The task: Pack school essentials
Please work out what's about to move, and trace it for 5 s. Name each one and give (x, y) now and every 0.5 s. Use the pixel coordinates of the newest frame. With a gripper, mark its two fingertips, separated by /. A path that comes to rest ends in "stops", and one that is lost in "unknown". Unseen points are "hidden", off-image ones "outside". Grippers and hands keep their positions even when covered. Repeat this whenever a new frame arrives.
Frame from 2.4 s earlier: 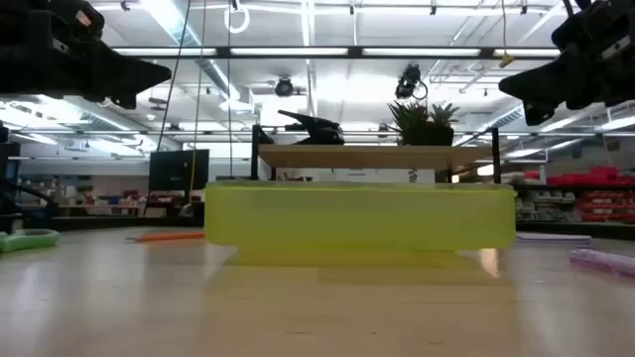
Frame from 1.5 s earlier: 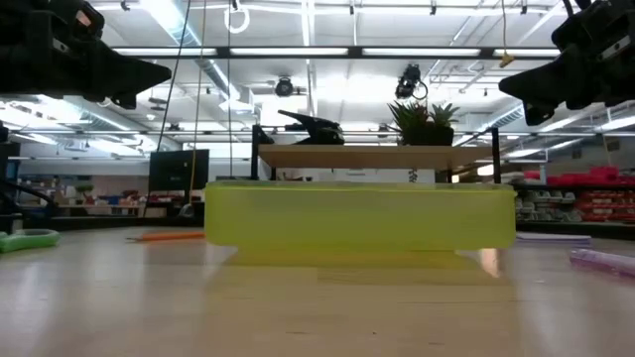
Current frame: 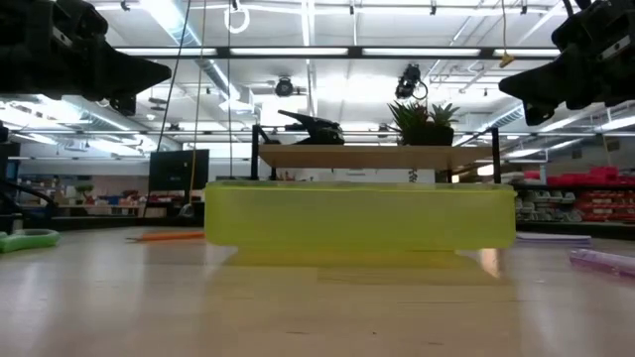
robot's left gripper: (170, 75)/(169, 73) (172, 50)/(171, 45) stops
robot's right gripper: (501, 85)/(499, 87) (488, 78)/(487, 81) (485, 90)/(485, 94) (483, 102)/(483, 106) (525, 120)/(524, 124) outside/(601, 163) outside outside outside outside outside

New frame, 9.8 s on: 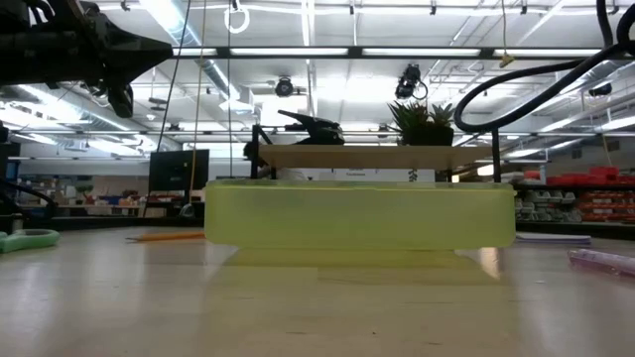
translucent yellow pencil box: (360, 215) (360, 215) (360, 215) (360, 215) (360, 215) (360, 215) (360, 215) (360, 215) (360, 215) (360, 218) (360, 228)
green and yellow crayon box: hidden hidden hidden hidden (484, 124) (412, 144) (339, 164) (285, 183) (300, 198) (295, 202) (294, 213)
robot's right gripper: outside outside outside (566, 166)/(549, 179) (451, 116)/(451, 137) (373, 92)/(378, 118) (321, 150)/(328, 168) (255, 182)/(262, 185) (275, 195)/(270, 193) (270, 193)/(267, 194) (278, 196)/(274, 199)

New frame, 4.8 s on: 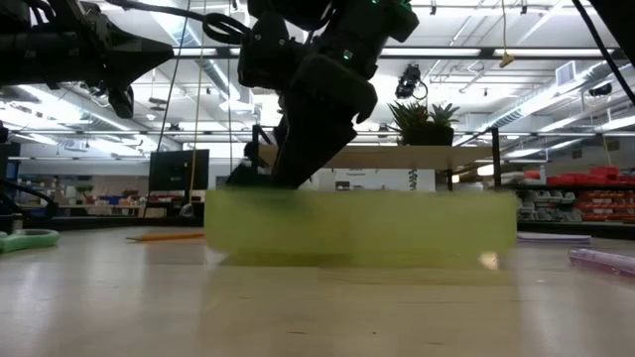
green and yellow crayon box: (296, 209) (292, 219) (292, 219) (292, 219) (303, 238) stops
robot's right gripper: (273, 193)/(270, 197) (282, 193)/(278, 197) (236, 127)/(246, 142) (221, 169)/(241, 169) (229, 183)/(246, 179) (252, 171)/(269, 171) (315, 123)/(311, 143) (561, 34)/(430, 106) outside outside outside

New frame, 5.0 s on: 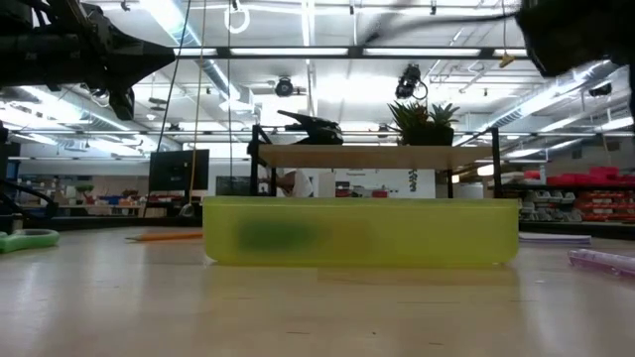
translucent pink pen: (613, 263) (613, 263) (613, 263) hidden hidden hidden hidden hidden hidden hidden (605, 191)
robot's right gripper: outside (578, 220)/outside (565, 251)/(631, 258) (596, 268)/outside (630, 268)/outside outside outside outside outside outside (588, 170)/(599, 174)

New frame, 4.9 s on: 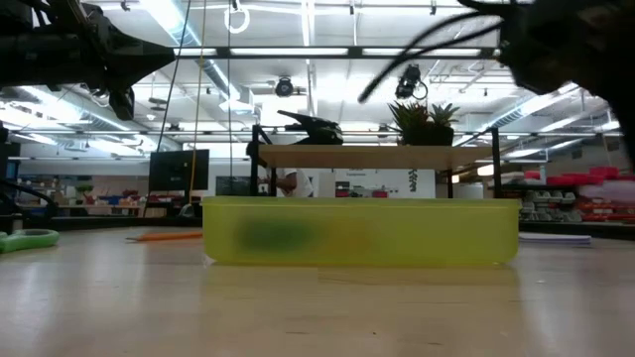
translucent pink pen: (628, 194) (541, 182) (453, 170) (408, 181) (423, 230) (404, 253) stops
robot's right gripper: outside (437, 127)/(443, 133) (350, 104)/(352, 109) (363, 152)/(360, 157) (384, 156)/(373, 168) (424, 168)/(412, 179) (454, 156)/(445, 164) (510, 160)/(510, 169) (542, 204)/(539, 206) (544, 208)/(534, 211) (541, 208)/(534, 211)

